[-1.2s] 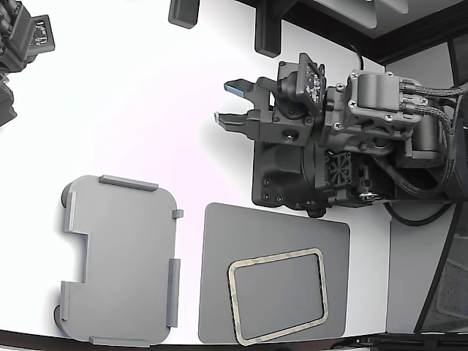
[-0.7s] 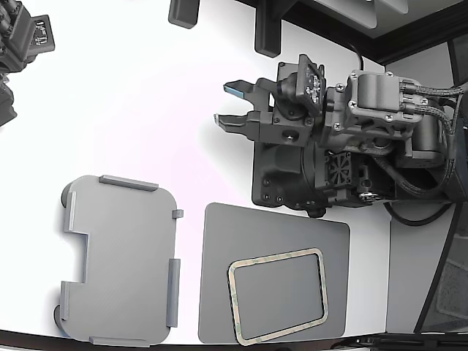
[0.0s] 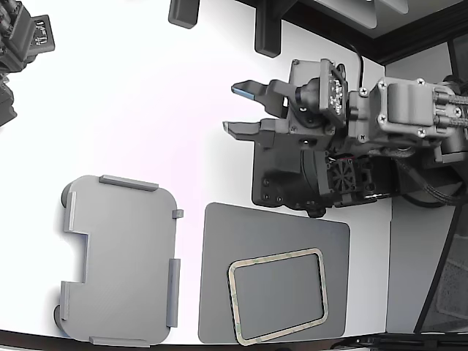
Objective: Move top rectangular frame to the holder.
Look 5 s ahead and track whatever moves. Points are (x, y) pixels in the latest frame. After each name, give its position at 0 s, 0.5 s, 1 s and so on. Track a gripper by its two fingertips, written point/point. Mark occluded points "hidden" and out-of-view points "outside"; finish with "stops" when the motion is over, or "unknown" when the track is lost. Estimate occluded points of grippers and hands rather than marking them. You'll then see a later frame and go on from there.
rectangular frame with beige tape: (279, 294) (279, 294) (279, 294) (279, 294) (279, 294) (279, 294) (279, 294) (265, 315) (249, 342) (181, 339) (139, 296)
right gripper: (232, 88)/(224, 126) (231, 236)/(233, 195) (255, 265)/(253, 234) (268, 280)/(265, 256) (265, 275)/(262, 254) (262, 270)/(260, 251) (263, 263)/(261, 255) (258, 277)/(256, 276) (251, 295)/(249, 301) (212, 303)/(214, 310) (176, 272)/(177, 278)

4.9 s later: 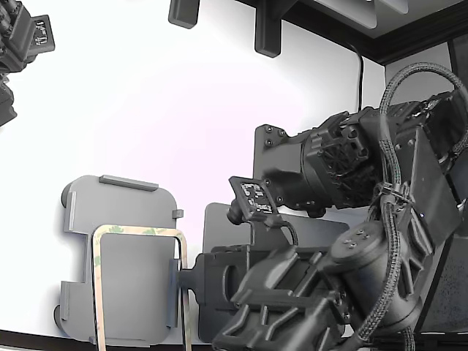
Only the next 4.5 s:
rectangular frame with beige tape: (141, 301) (131, 279) (129, 270) (127, 264) (127, 259) (127, 259) (125, 260) (121, 262) stops
right gripper: (178, 276)/(179, 282) (168, 256)/(170, 262) (166, 247)/(168, 253) (165, 241)/(167, 246) (165, 235)/(167, 241) (164, 235)/(167, 241) (162, 235)/(166, 246) (163, 220)/(170, 252) (189, 154)/(188, 186) (216, 87)/(206, 120)

